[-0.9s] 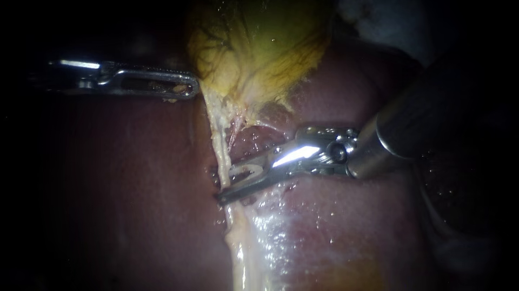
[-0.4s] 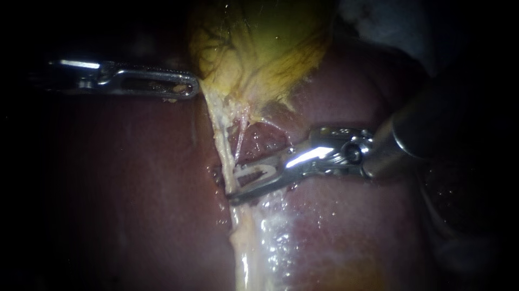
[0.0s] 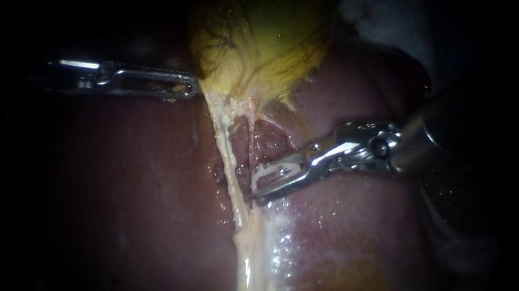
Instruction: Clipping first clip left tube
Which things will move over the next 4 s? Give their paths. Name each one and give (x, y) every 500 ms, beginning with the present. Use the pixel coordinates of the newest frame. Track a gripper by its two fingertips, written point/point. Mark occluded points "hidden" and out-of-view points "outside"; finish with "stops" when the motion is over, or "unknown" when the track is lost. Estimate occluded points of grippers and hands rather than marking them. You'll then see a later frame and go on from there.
white surgical clip: (273, 175) (288, 179) (274, 184) (262, 188) (252, 190) (241, 193) (236, 198) (231, 203) (226, 209)
right gripper: (251, 172)/(251, 201) (263, 175)/(268, 209) (248, 180)/(257, 213) (235, 184)/(247, 217) (225, 187)/(239, 218) (215, 189)/(230, 220) (209, 197)/(221, 223) (204, 207)/(211, 225) (199, 216)/(202, 227)

